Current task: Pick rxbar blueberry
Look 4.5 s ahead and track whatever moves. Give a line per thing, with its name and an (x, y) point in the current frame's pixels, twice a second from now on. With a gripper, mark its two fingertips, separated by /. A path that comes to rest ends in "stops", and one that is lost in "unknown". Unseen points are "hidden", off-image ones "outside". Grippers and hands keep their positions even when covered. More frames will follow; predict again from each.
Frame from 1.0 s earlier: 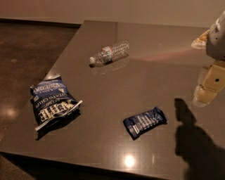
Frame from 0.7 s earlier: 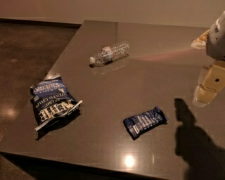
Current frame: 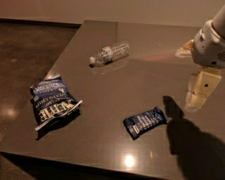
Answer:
dark blue snack bar: (145, 122) (145, 122) (145, 122) (145, 122) (145, 122) (145, 122) (145, 121) (145, 120) (144, 117) (144, 110)
robot gripper: (176, 55)/(190, 110) (160, 66)/(181, 120) (149, 76)/(175, 131) (145, 82)/(173, 136) (143, 86)/(172, 140) (142, 91)/(169, 140) (142, 98)/(161, 133) (143, 106)/(153, 127) (143, 105)/(150, 122) (144, 99)/(151, 115)

